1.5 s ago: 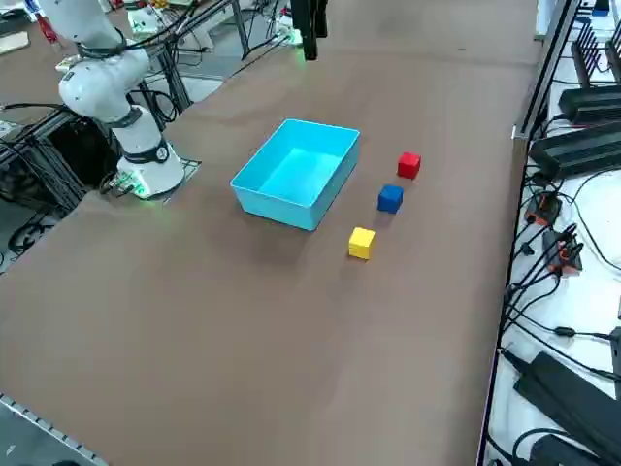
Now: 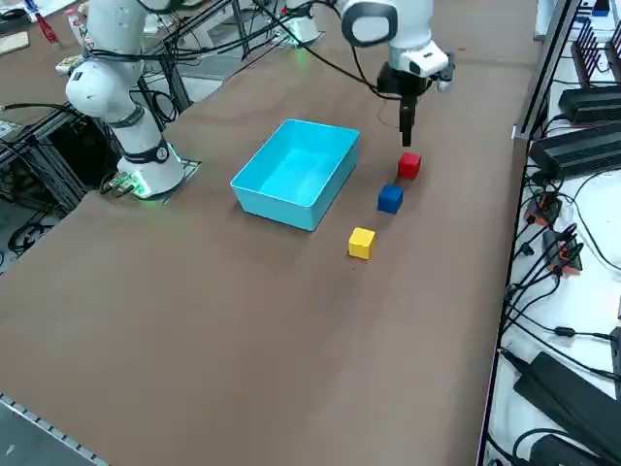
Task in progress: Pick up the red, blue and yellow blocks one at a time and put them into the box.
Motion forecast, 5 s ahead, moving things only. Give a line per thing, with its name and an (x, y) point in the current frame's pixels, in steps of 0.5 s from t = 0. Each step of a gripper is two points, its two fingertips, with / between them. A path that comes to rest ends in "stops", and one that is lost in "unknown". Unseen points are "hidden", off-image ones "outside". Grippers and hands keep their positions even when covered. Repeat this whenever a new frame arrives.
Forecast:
red block: (408, 165) (408, 165) (408, 165) (408, 166) (397, 157) (373, 139) (349, 121) (315, 134) (310, 147) (314, 156) (314, 156)
gripper: (406, 145)/(410, 125) (414, 158)/(418, 139) (412, 167)/(417, 148) (408, 174)/(413, 156) (410, 174)/(416, 160) (395, 138)/(403, 124) (346, 131)/(354, 118) (307, 146)/(316, 134) (304, 142)/(315, 126) (335, 130)/(347, 111) (381, 163)/(392, 143)

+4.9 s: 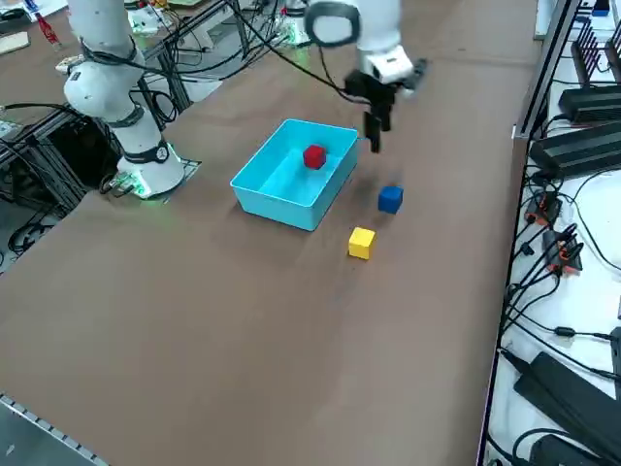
blue block: (390, 199) (390, 199) (390, 199) (390, 199) (378, 165) (351, 148) (308, 146) (298, 161) (300, 168) (304, 170) (307, 172)
gripper: (375, 151)/(386, 131) (388, 193)/(396, 172) (390, 204)/(397, 182) (393, 208)/(398, 191) (390, 187)/(395, 172) (353, 140)/(359, 125) (305, 149)/(312, 135) (294, 166)/(301, 151) (305, 157)/(314, 138) (339, 160)/(346, 138) (356, 233)/(361, 206)

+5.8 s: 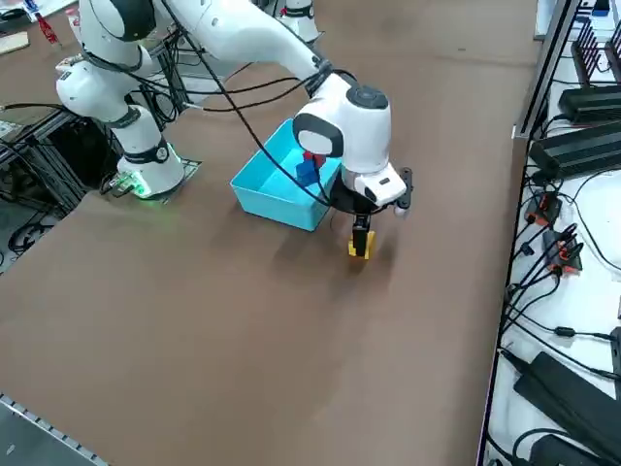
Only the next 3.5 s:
yellow block: (361, 244) (363, 235) (350, 205) (321, 167) (292, 166) (277, 175) (277, 195) (277, 195)
gripper: (360, 255)/(364, 228) (361, 255)/(364, 235) (356, 215)/(359, 195) (312, 170)/(318, 153) (275, 170)/(282, 153) (271, 180)/(279, 162) (274, 176)/(284, 154) (283, 111)/(296, 89)

